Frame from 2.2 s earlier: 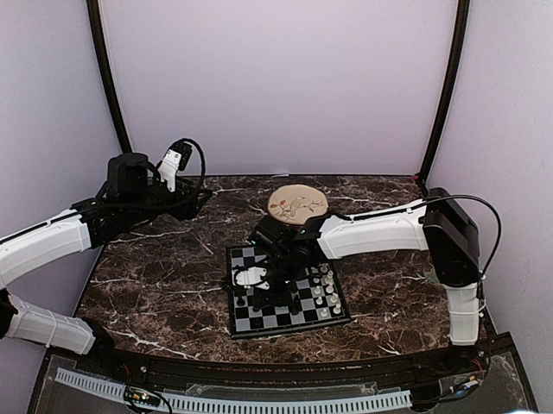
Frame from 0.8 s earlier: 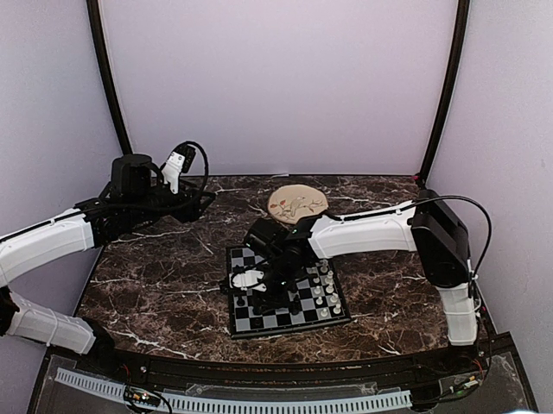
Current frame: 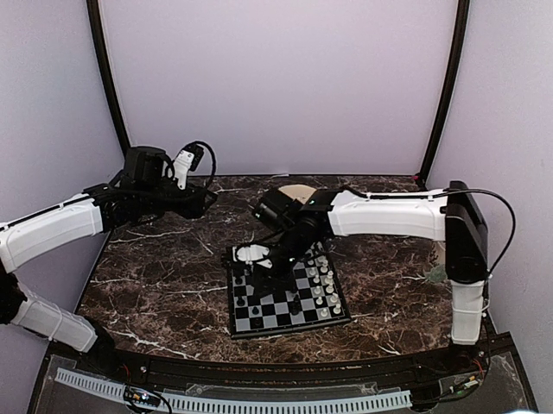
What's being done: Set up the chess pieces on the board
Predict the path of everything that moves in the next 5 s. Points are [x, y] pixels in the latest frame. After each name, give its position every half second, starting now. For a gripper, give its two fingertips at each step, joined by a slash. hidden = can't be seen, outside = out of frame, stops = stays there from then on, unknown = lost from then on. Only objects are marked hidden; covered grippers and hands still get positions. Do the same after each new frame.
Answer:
black chess pawn: [249, 270] [249, 270] [249, 270] [249, 270] [249, 270] [250, 269] [256, 260] [262, 251] hidden hidden hidden
left gripper: [218, 196]/[214, 201] [227, 225]/[223, 230] [216, 217]/[212, 222] [213, 213]/[209, 218] [213, 213]/[209, 218] [215, 214]/[210, 220] [214, 222]/[211, 226] [217, 235]/[214, 239] [210, 229]/[207, 234] [202, 219]/[200, 224] [203, 219]/[200, 224]
right gripper: [254, 294]/[261, 298] [267, 260]/[273, 264] [250, 261]/[257, 266] [246, 263]/[252, 268] [246, 265]/[252, 270] [247, 265]/[253, 269] [254, 258]/[259, 261] [259, 249]/[264, 252] [260, 267]/[265, 270] [259, 293]/[264, 297] [257, 300]/[263, 305]

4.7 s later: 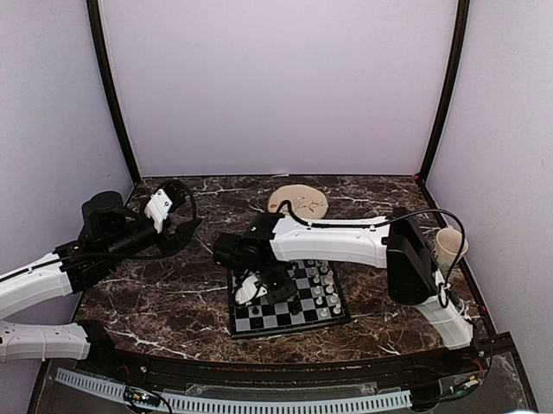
right gripper: [258, 299]/[264, 303] [255, 301]/[263, 307] [258, 287]/[265, 291] [278, 278]/[285, 281] [273, 294]/[280, 298] [265, 292]/[271, 295] [256, 289]/[261, 292] [251, 294]/[256, 296] [249, 297]/[255, 300] [249, 289]/[256, 293] [263, 272]/[270, 276]

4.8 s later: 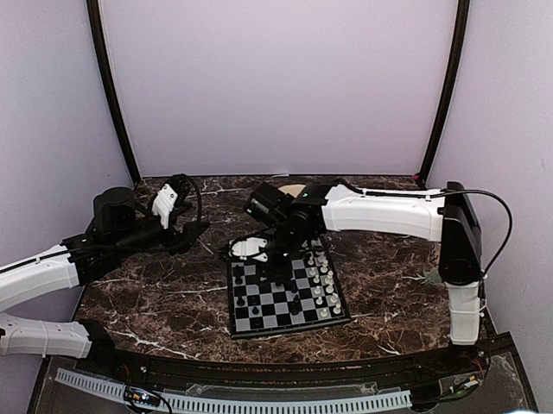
tall black chess piece: hidden hidden [273, 257] [269, 256] [248, 260] [239, 266] [239, 282] [239, 289] stops
left gripper: [210, 221]/[207, 226] [211, 222]/[208, 228] [212, 223]/[209, 229] [213, 223]/[209, 229] [208, 228]/[205, 233] [203, 231]/[201, 236] [185, 217]/[183, 224] [177, 210]/[175, 219] stops
right gripper: [261, 276]/[268, 279] [267, 265]/[274, 269] [271, 258]/[277, 262] [267, 255]/[273, 259] [245, 258]/[251, 262] [236, 263]/[242, 266] [236, 276]/[242, 279] [236, 282]/[243, 285] stops

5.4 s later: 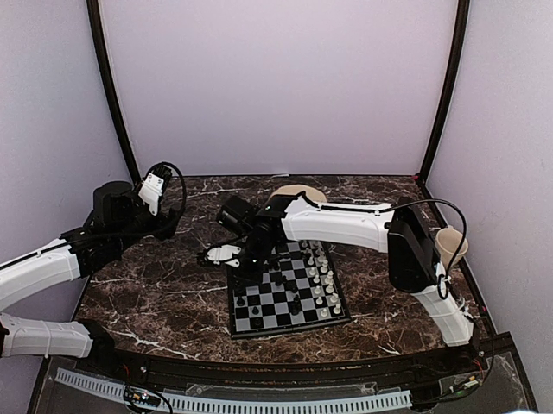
left gripper: [177, 210]/[175, 219] [178, 210]/[176, 219] [186, 207]/[184, 215] [215, 196]/[212, 204] [246, 192]/[242, 198] [285, 236]/[280, 240] [295, 252]/[290, 257] [304, 255]/[299, 260] stops
right gripper: [234, 283]/[243, 287] [234, 281]/[243, 285] [246, 273]/[254, 278] [291, 249]/[297, 254] [331, 227]/[336, 232] [332, 229]/[337, 235] [332, 229]/[337, 235] [332, 230]/[337, 235] [332, 231]/[337, 236] stops

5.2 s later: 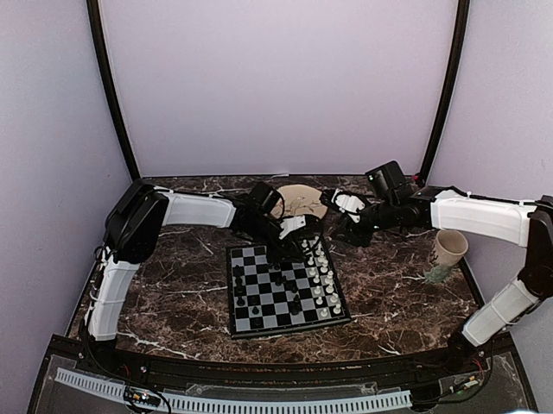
small black chess piece: [306, 257] [306, 257] [302, 258] [300, 258] [300, 259] [299, 262] [296, 264] [297, 261] stops

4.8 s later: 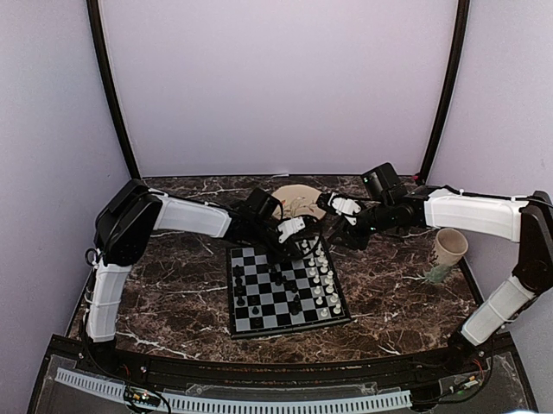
small black chess piece: [300, 256] [291, 257] [280, 246] [273, 242] [274, 245] [274, 246] [274, 247] [274, 247] [274, 245] [276, 239] [276, 234]
left gripper: [302, 254]/[298, 259] [293, 255]/[289, 259] [281, 244]/[277, 248] [274, 241]/[270, 244] [275, 243]/[272, 247] [275, 245]/[272, 248] [275, 245]/[272, 248] [276, 245]/[273, 248] [274, 243]/[271, 246] [264, 234]/[262, 240] [259, 227]/[257, 235]
right gripper: [327, 238]/[333, 243] [325, 222]/[330, 228] [307, 239]/[313, 243] [288, 255]/[294, 259] [281, 246]/[287, 250] [277, 241]/[283, 246] [274, 244]/[280, 249] [273, 248]/[280, 253] [272, 247]/[279, 252] [274, 239]/[279, 243] [274, 233]/[277, 237]

